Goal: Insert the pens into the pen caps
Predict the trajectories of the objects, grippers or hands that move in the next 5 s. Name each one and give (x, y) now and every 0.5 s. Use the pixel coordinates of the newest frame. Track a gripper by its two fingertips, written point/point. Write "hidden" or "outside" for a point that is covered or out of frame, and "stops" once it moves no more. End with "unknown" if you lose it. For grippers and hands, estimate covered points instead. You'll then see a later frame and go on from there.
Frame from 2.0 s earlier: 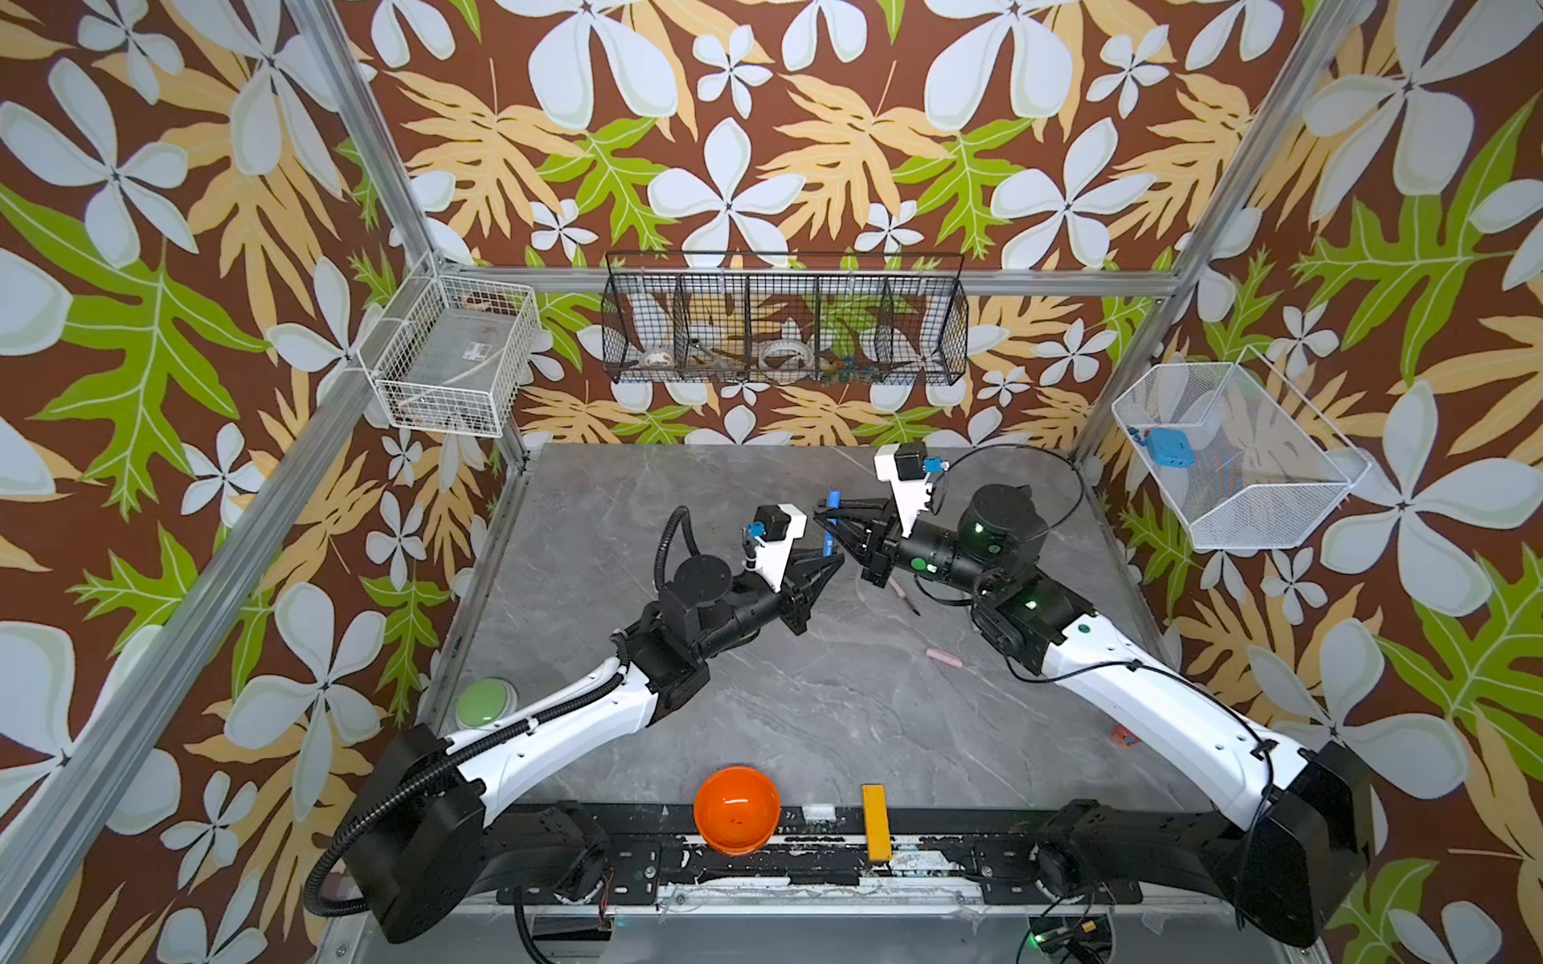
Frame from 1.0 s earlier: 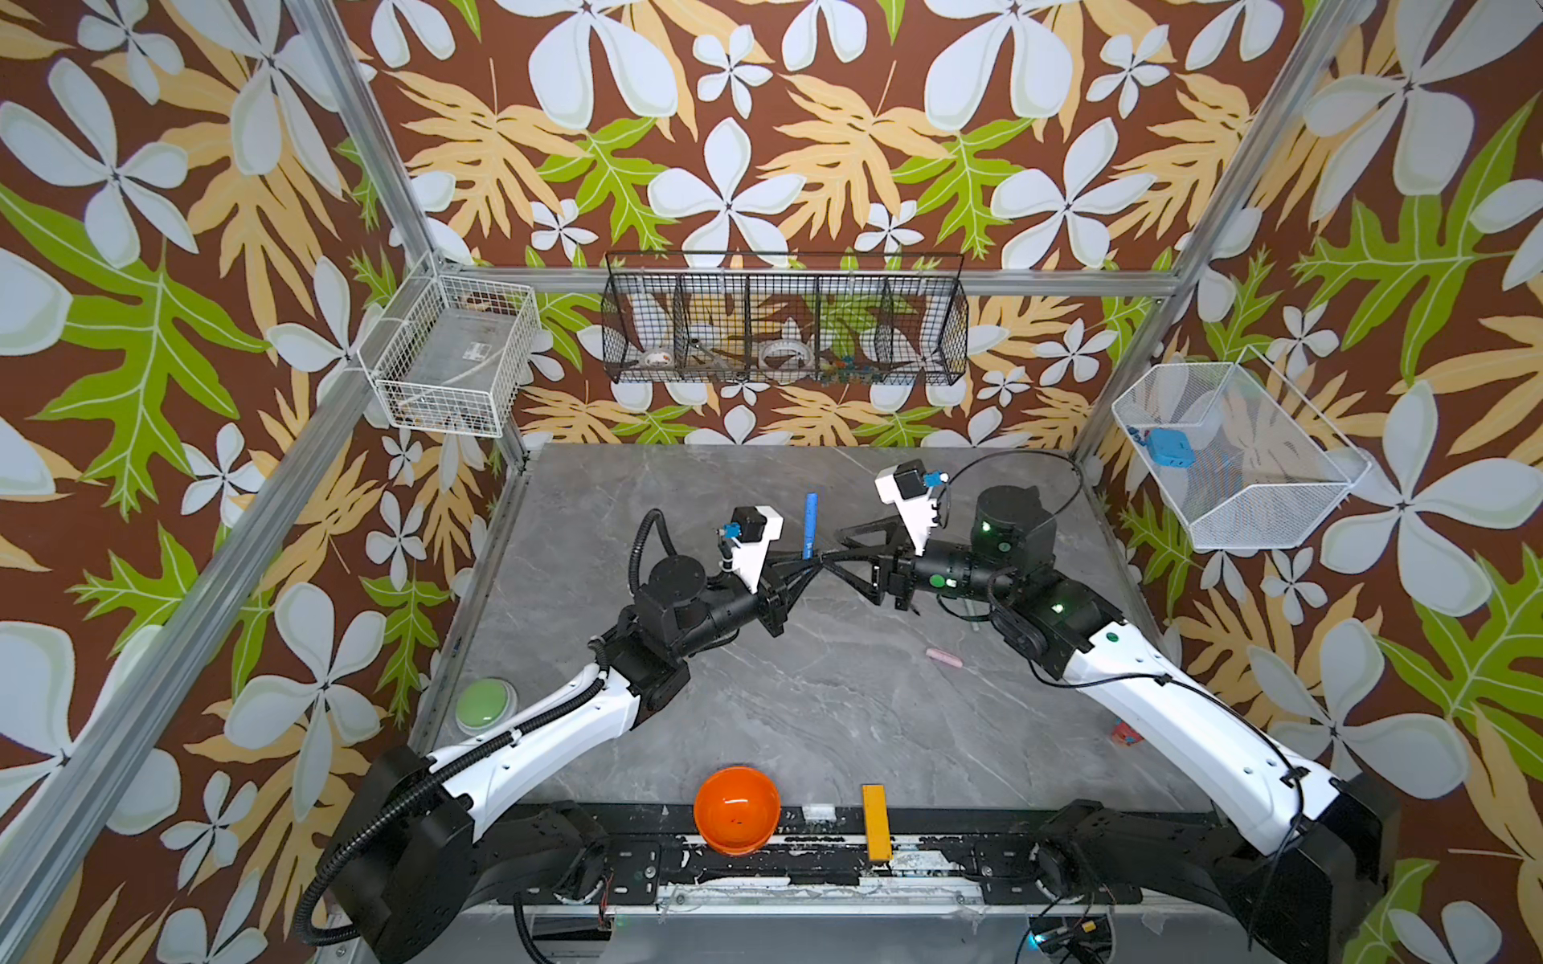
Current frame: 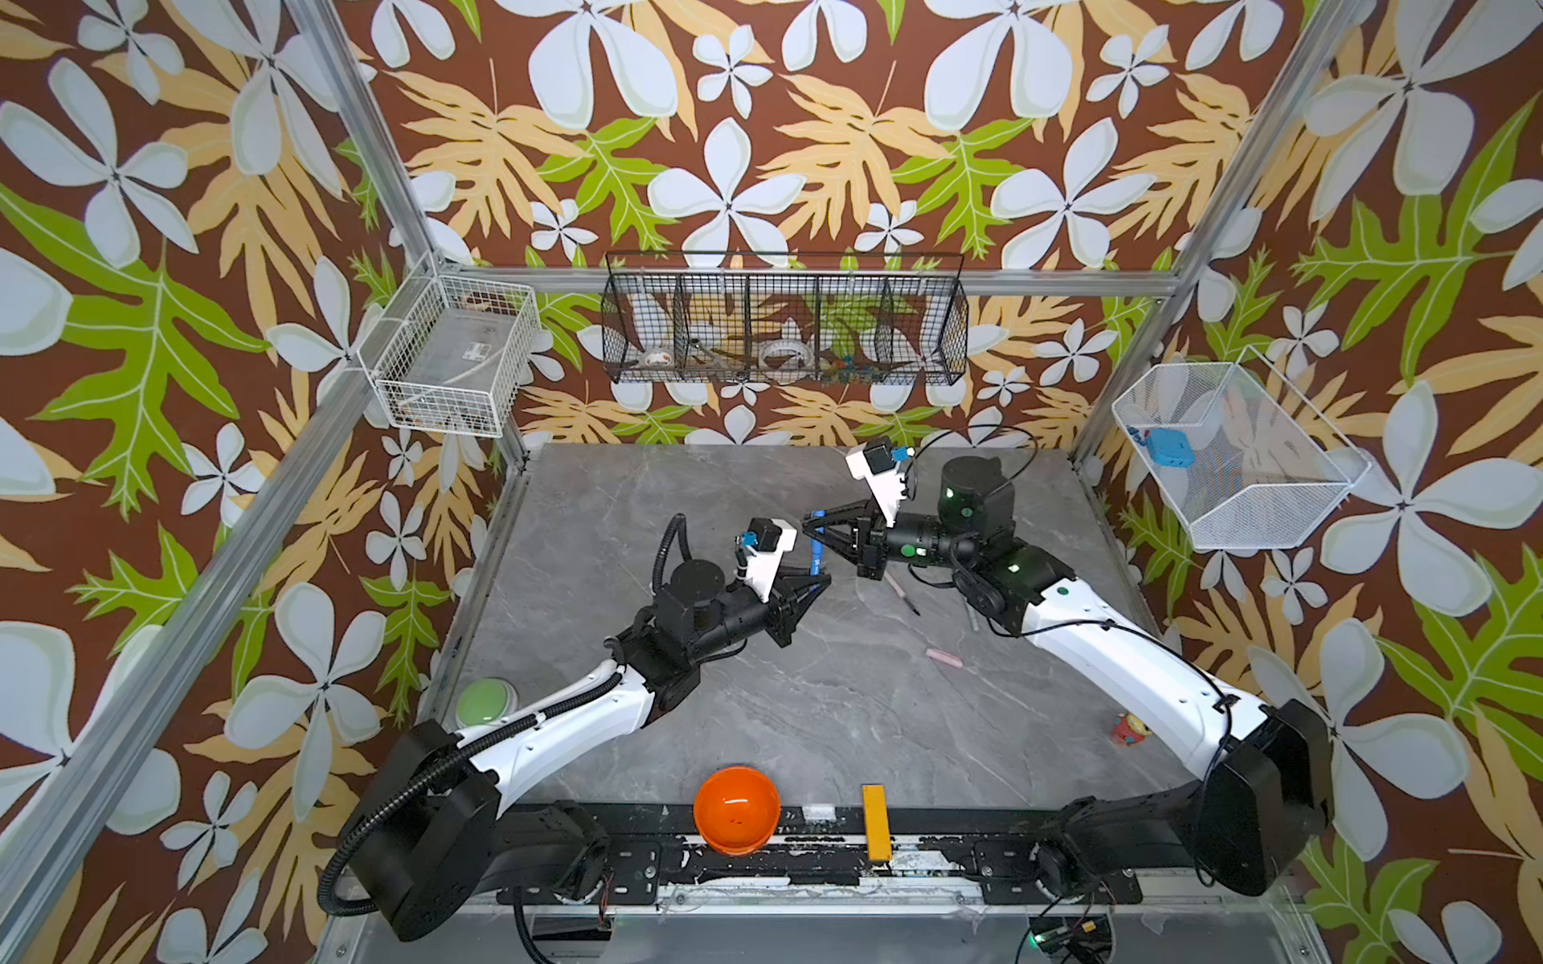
blue pen with cap: (817, 552) (829, 554) (782, 573) hidden hidden (743, 624) stops
robot's left gripper: (823, 571)/(828, 576) (830, 574)/(835, 579) (788, 592)/(794, 594) (749, 641)/(755, 640) (746, 643)/(752, 642) (726, 643)/(755, 641) (726, 616)/(764, 613) (719, 571)/(766, 575) stops
robot's right gripper: (803, 530)/(803, 529) (819, 533)/(820, 532) (869, 532)/(888, 516) (879, 581)/(905, 571) (868, 595)/(893, 585) (874, 595)/(899, 584) (876, 584)/(904, 573) (883, 573)/(911, 568) (873, 569)/(900, 565) (854, 576)/(877, 572) (861, 615)/(878, 612)

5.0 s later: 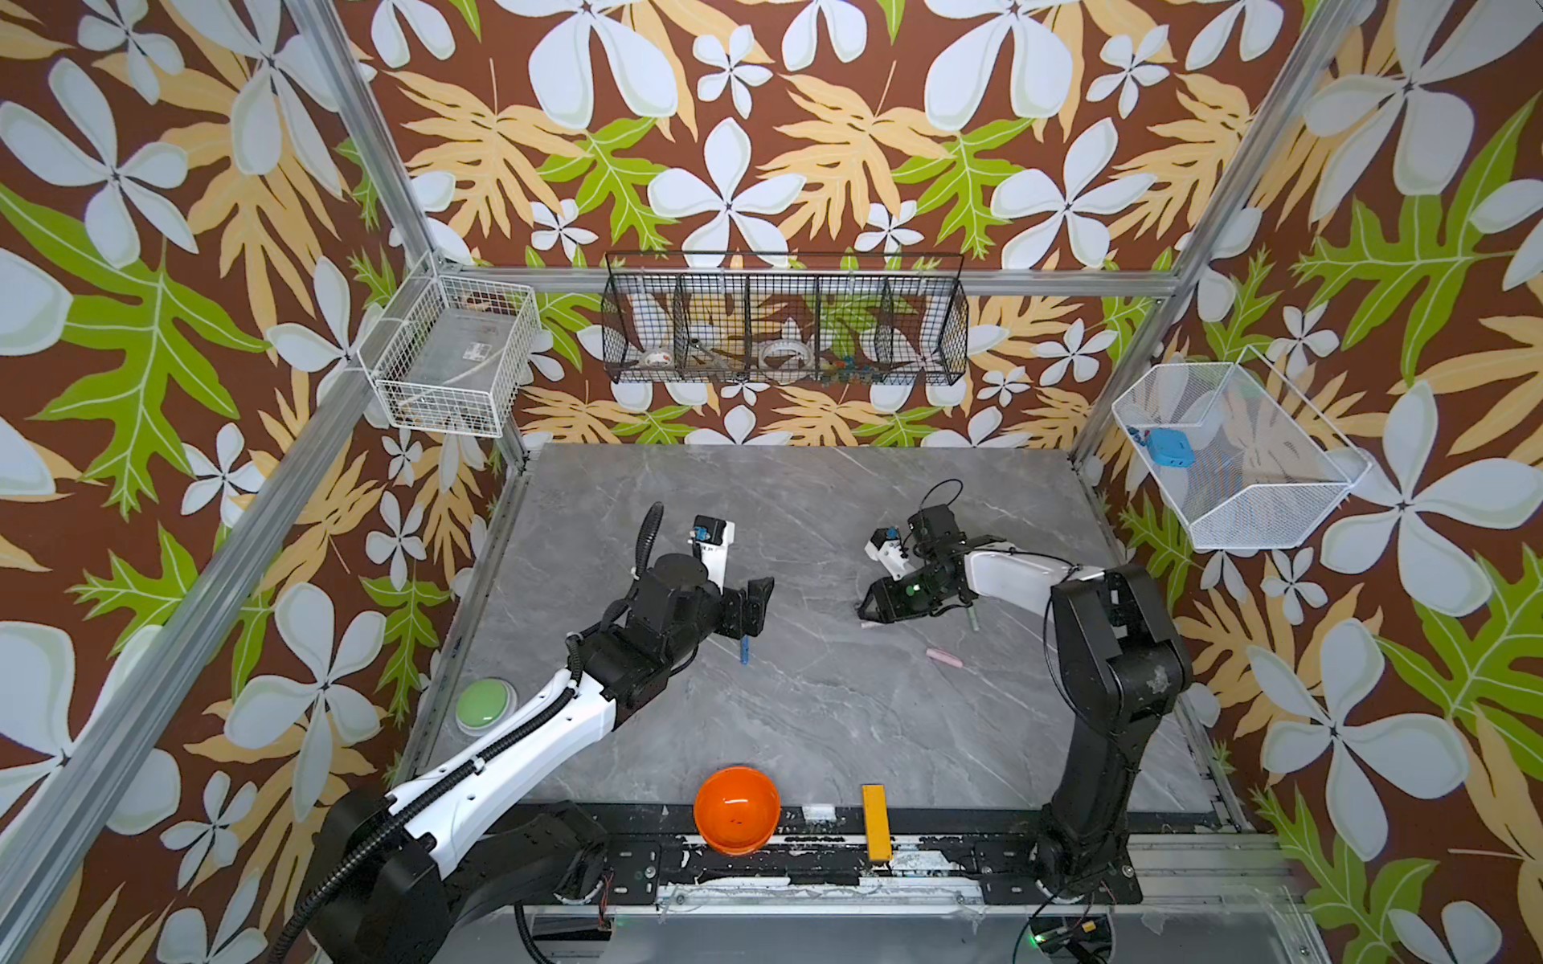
pink pen: (892, 619) (901, 647) (904, 657) (904, 656) (894, 639) (892, 634) (892, 634) (888, 630) (868, 617) (848, 602) (840, 595)
robot's left gripper: (721, 571)/(771, 583) (735, 572)/(784, 586) (780, 588)/(823, 614) (787, 586)/(830, 614) (781, 594)/(823, 623) (773, 603)/(816, 630) (773, 605)/(815, 632) (780, 613)/(822, 637) (811, 627)/(845, 644) (841, 618)/(862, 629) (854, 616)/(857, 617)
robot's right gripper: (861, 615)/(878, 612) (885, 623)/(910, 625) (894, 656)/(923, 664) (890, 654)/(921, 663) (897, 632)/(924, 637) (886, 616)/(897, 615) (881, 623)/(898, 621) (885, 623)/(885, 623) (863, 588)/(863, 588) (847, 580)/(847, 580) (846, 574)/(847, 574)

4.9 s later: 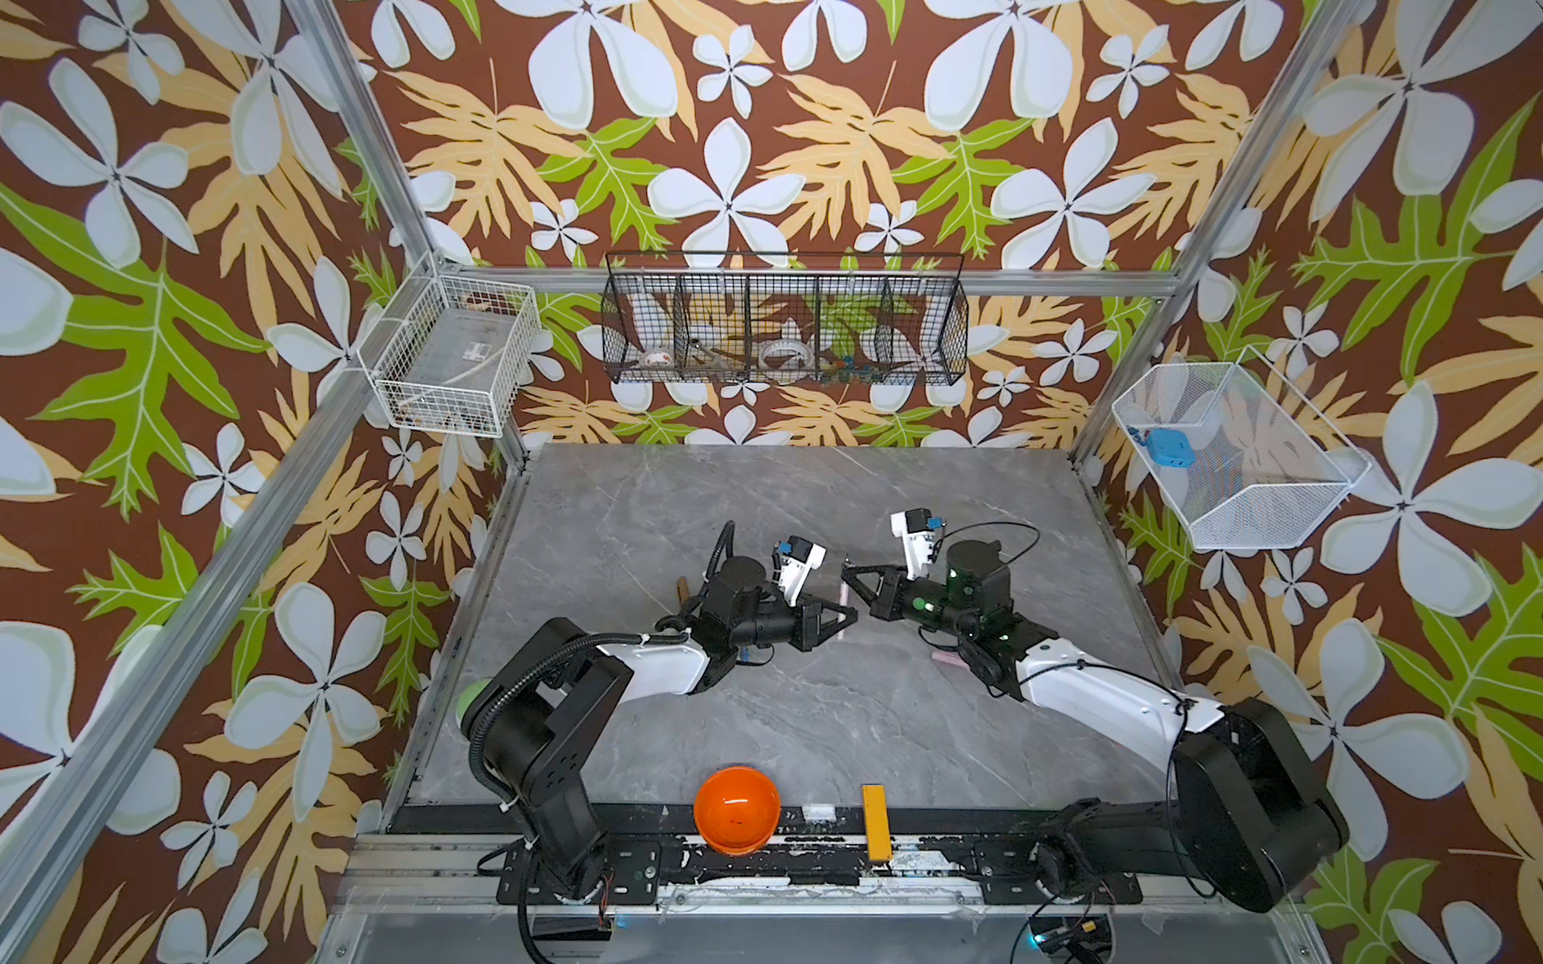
pink pen: (844, 598) (826, 586) (812, 591) (806, 595) (801, 595) (801, 597) (801, 598) (817, 612) (835, 609) (853, 606) (862, 603)
pink pen cap: (950, 658) (950, 658) hidden hidden (943, 653) hidden hidden hidden hidden (909, 547) (892, 543)
robot's left gripper: (854, 616)/(857, 617) (833, 603)/(838, 606) (816, 607)/(821, 610) (811, 611)/(816, 614) (805, 614)/(811, 617) (805, 615)/(810, 618) (806, 615)/(811, 618) (821, 629)/(827, 632) (843, 637)/(849, 641) (855, 618)/(860, 622) (868, 614)/(873, 619)
robot's right gripper: (844, 574)/(844, 574) (886, 557)/(912, 561) (934, 658)/(970, 669) (925, 647)/(959, 661) (910, 629)/(942, 640) (924, 649)/(955, 651) (938, 657)/(950, 656) (932, 644)/(938, 644) (926, 610)/(931, 610) (915, 562)/(920, 562) (884, 537)/(888, 535)

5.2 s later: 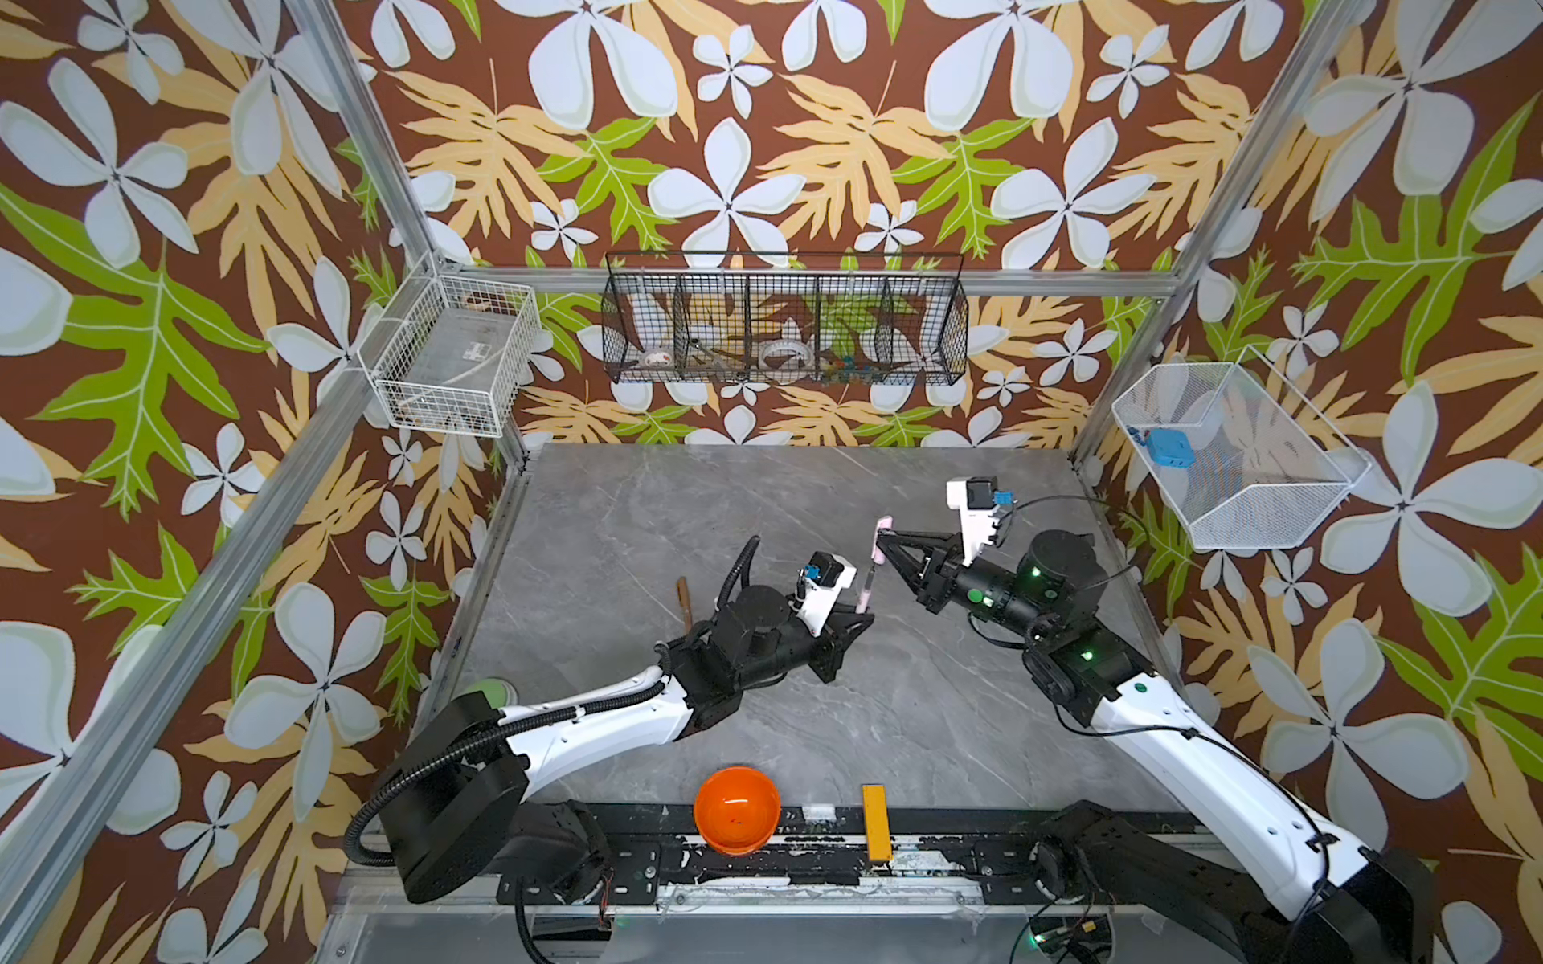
pink pen: (863, 602) (863, 602) (854, 606) (841, 611) (831, 617) (826, 619) (826, 619) (829, 617) (837, 618) (847, 615) (854, 611)
pink pen cap: (880, 540) (875, 547) hidden hidden hidden (899, 648) hidden hidden hidden (907, 547) (891, 537)
robot's left gripper: (866, 614)/(872, 619) (866, 614)/(871, 619) (860, 622)/(866, 626) (844, 624)/(849, 628) (834, 628)/(840, 632) (829, 630)/(835, 635) (828, 630)/(834, 634) (831, 628)/(837, 633) (841, 633)/(846, 637) (852, 626)/(858, 630) (863, 620)/(869, 625)
robot's right gripper: (879, 539)/(883, 536) (876, 544)/(880, 541) (883, 538)/(887, 537) (892, 609)/(897, 609) (898, 643)/(906, 643) (887, 643)/(908, 639) (892, 653)/(911, 646) (901, 649)/(906, 647) (900, 610)/(904, 609) (903, 558)/(906, 557) (887, 537)/(890, 535)

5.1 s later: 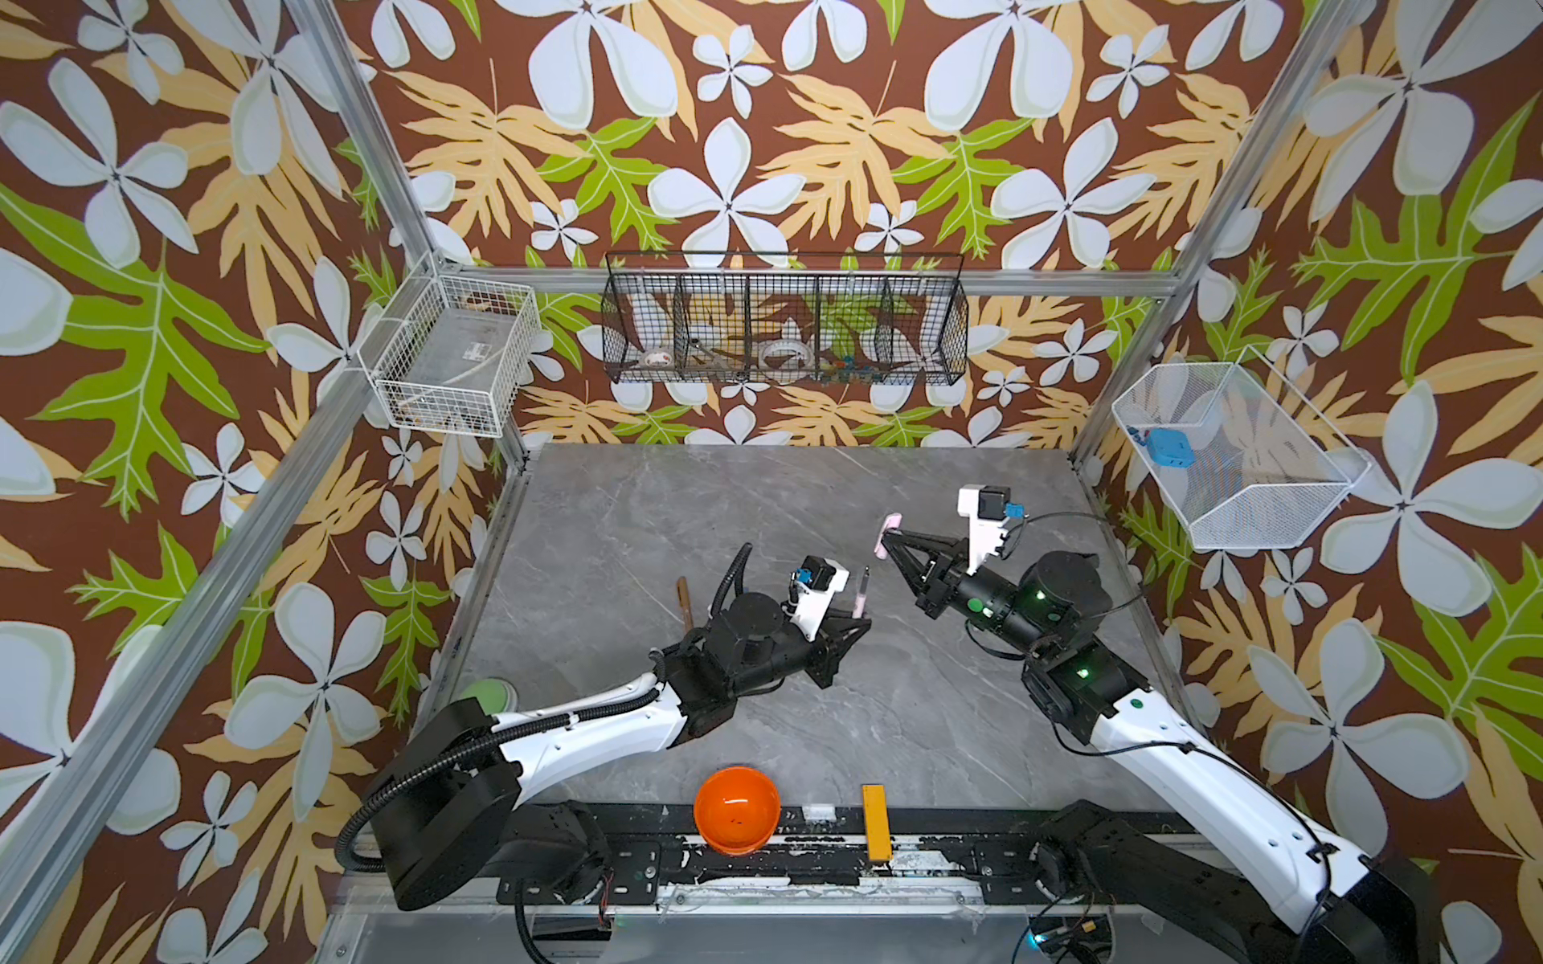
pink pen: (856, 610) (858, 610) (858, 610) (859, 608) (861, 604) (862, 602) (861, 601) (860, 596) (865, 572) (862, 541) (844, 543)
pink pen cap: (887, 535) (875, 541) (873, 545) (872, 550) (870, 557) (869, 562) (868, 567) (865, 564) (871, 541) (867, 510) (845, 514)
robot's left gripper: (864, 620)/(869, 624) (864, 621)/(869, 626) (866, 622)/(871, 627) (866, 622)/(871, 627) (868, 616)/(874, 620) (869, 609)/(874, 614) (867, 613)/(872, 618) (864, 611)/(869, 616) (874, 573)/(880, 578) (864, 567)/(870, 572) (851, 562)/(857, 566)
robot's right gripper: (885, 536)/(888, 534) (871, 542)/(874, 540) (871, 545)/(874, 543) (871, 553)/(873, 551) (868, 559)/(871, 557) (870, 570)/(889, 555) (853, 564)/(872, 550) (856, 557)/(859, 555) (862, 530)/(862, 529) (859, 528)/(860, 527) (910, 520)/(933, 513)

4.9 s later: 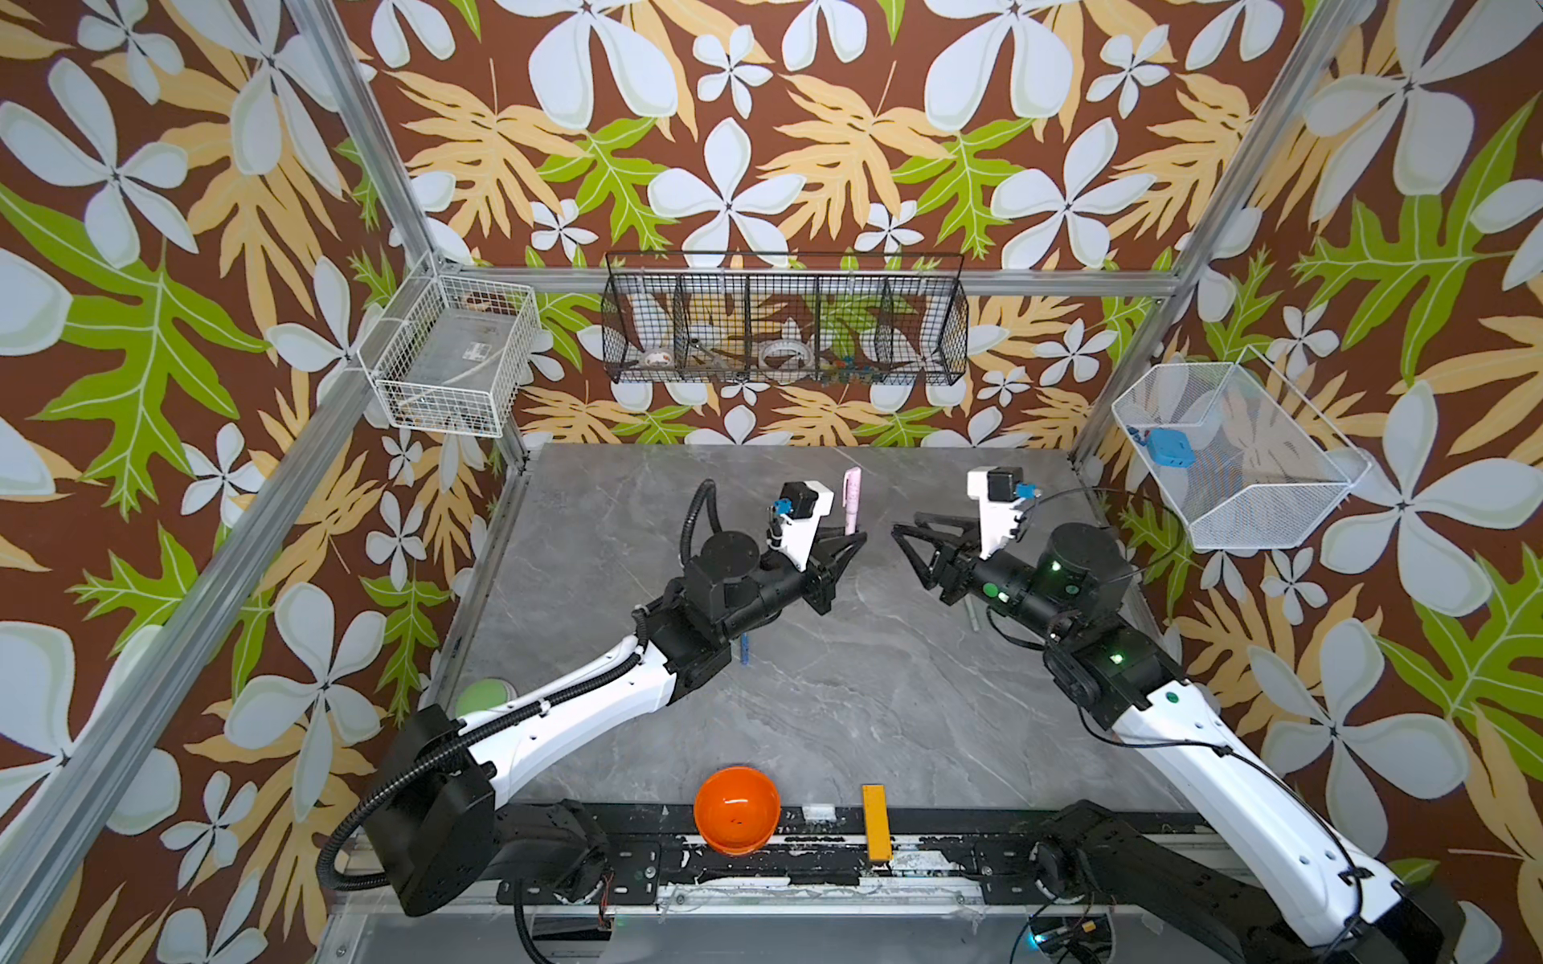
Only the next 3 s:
pink pen: (851, 521) (825, 605) (823, 627) (822, 646) stops
pink pen cap: (851, 492) (827, 576) (827, 597) (827, 615) stops
robot's left gripper: (860, 535)/(866, 540) (826, 624)/(832, 625) (810, 651)/(822, 652) (782, 623)/(826, 625) (551, 606)/(616, 582) (556, 615)/(619, 597) (565, 594)/(627, 580)
robot's right gripper: (894, 528)/(914, 519) (899, 557)/(927, 555) (902, 573)/(931, 572) (919, 572)/(954, 570) (1005, 611)/(1069, 622) (998, 597)/(1059, 606) (992, 587)/(1053, 594)

